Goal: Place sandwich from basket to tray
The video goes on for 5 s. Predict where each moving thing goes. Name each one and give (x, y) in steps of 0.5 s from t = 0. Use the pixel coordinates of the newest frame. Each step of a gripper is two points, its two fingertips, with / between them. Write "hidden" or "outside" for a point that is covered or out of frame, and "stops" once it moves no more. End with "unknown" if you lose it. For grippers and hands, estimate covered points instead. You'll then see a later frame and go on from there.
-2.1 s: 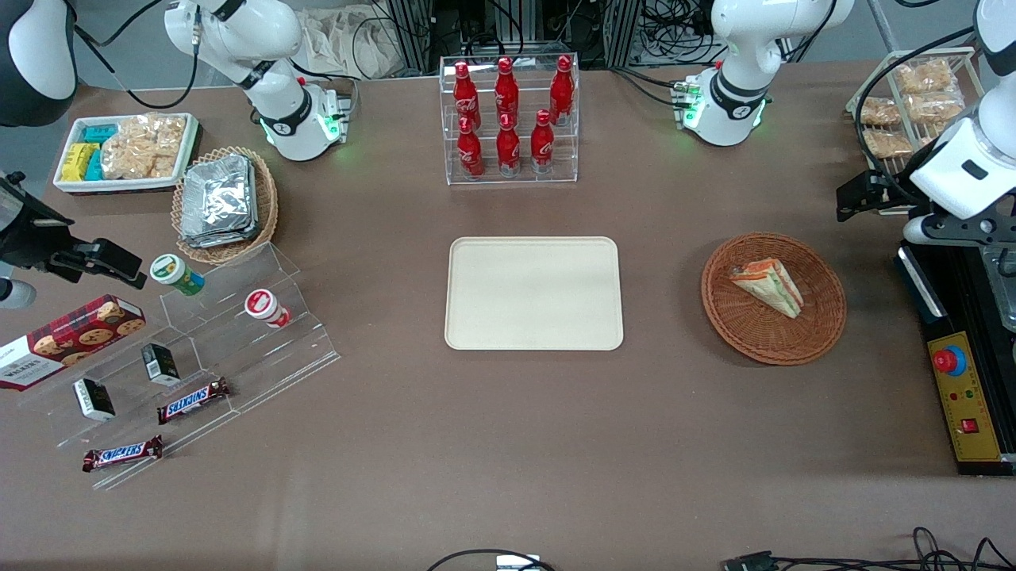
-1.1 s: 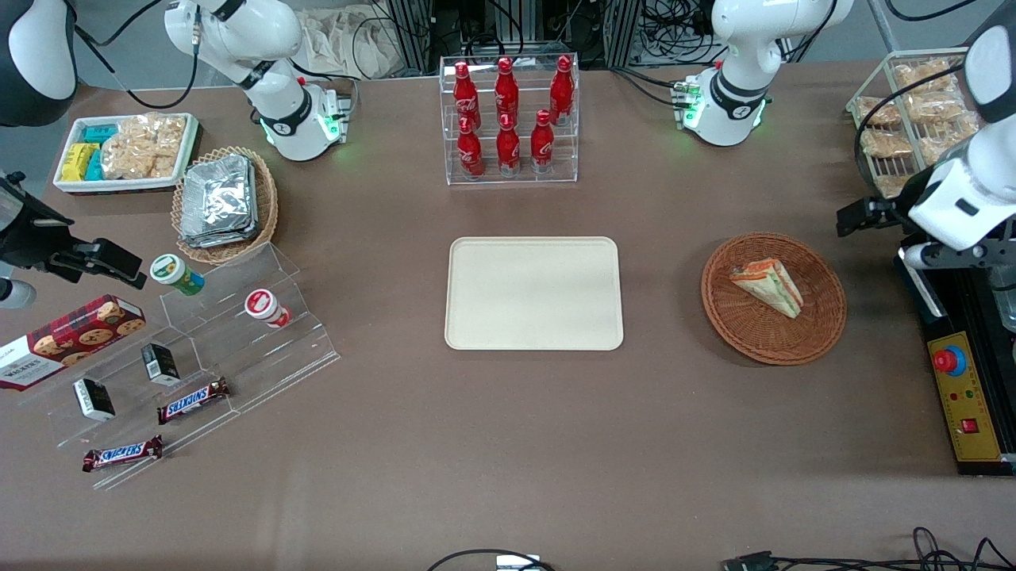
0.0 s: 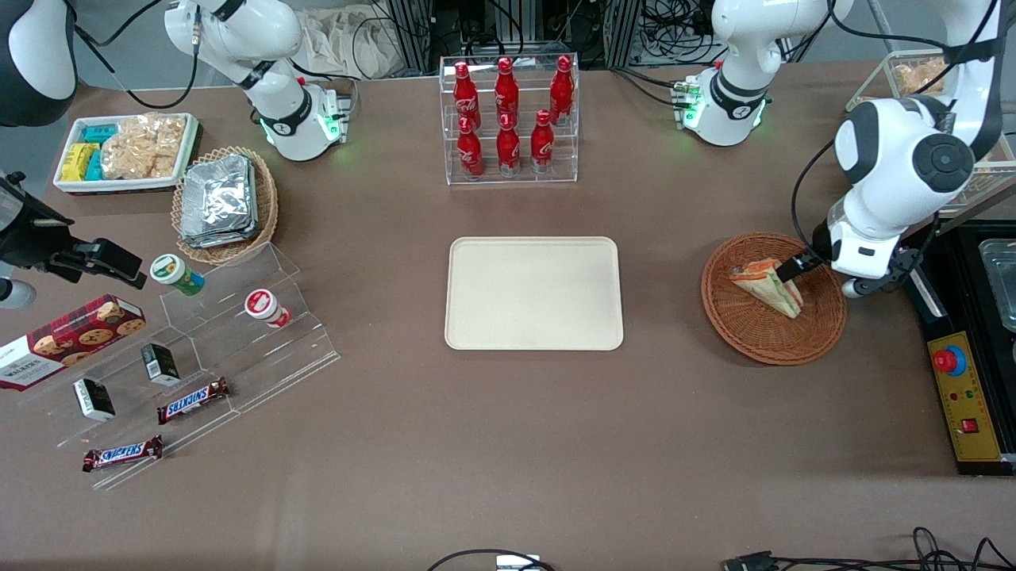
triangular sandwich: (770, 284) (770, 284) (770, 284) (771, 285) (777, 284) (790, 277) (759, 272) (701, 263) (647, 263) (610, 268) (596, 271)
gripper: (783, 277)/(821, 256) (769, 281)/(800, 257) (759, 286)/(787, 262) (757, 287)/(775, 271) (766, 283)/(776, 275) (784, 266)/(793, 263) (763, 255)/(773, 256) (694, 242)/(704, 243) (645, 244)/(654, 246) (606, 247)/(615, 249) (592, 249)/(600, 251)

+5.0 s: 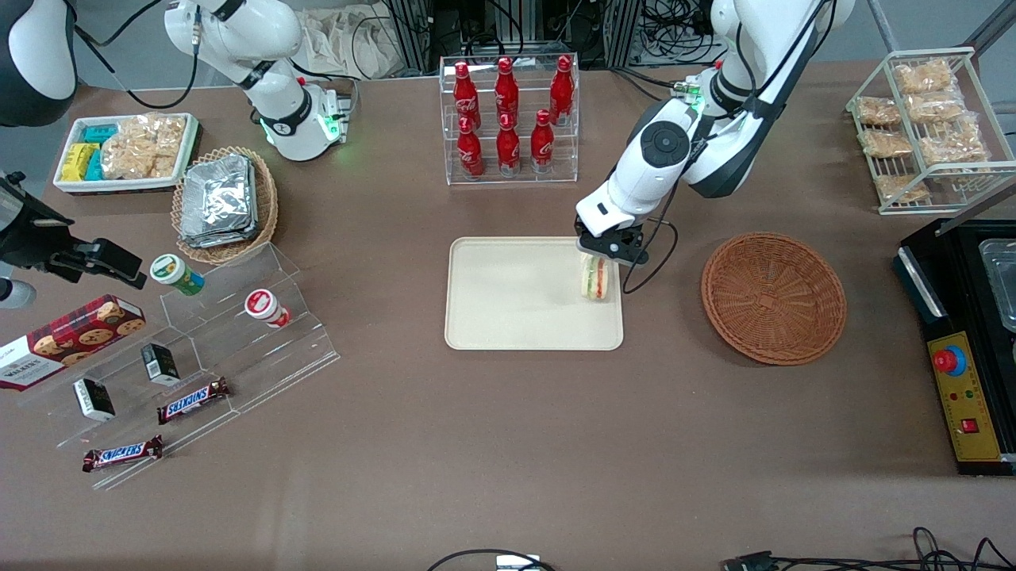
gripper: (591, 249)/(600, 252) (584, 262)/(592, 264) (573, 260)/(582, 262) (575, 259)/(582, 260) (569, 259)/(595, 264) (570, 282)/(613, 284) (592, 317)/(638, 309) (650, 343)/(698, 325) (693, 339)/(742, 315) (757, 312)/(813, 296) (828, 259)/(892, 254)

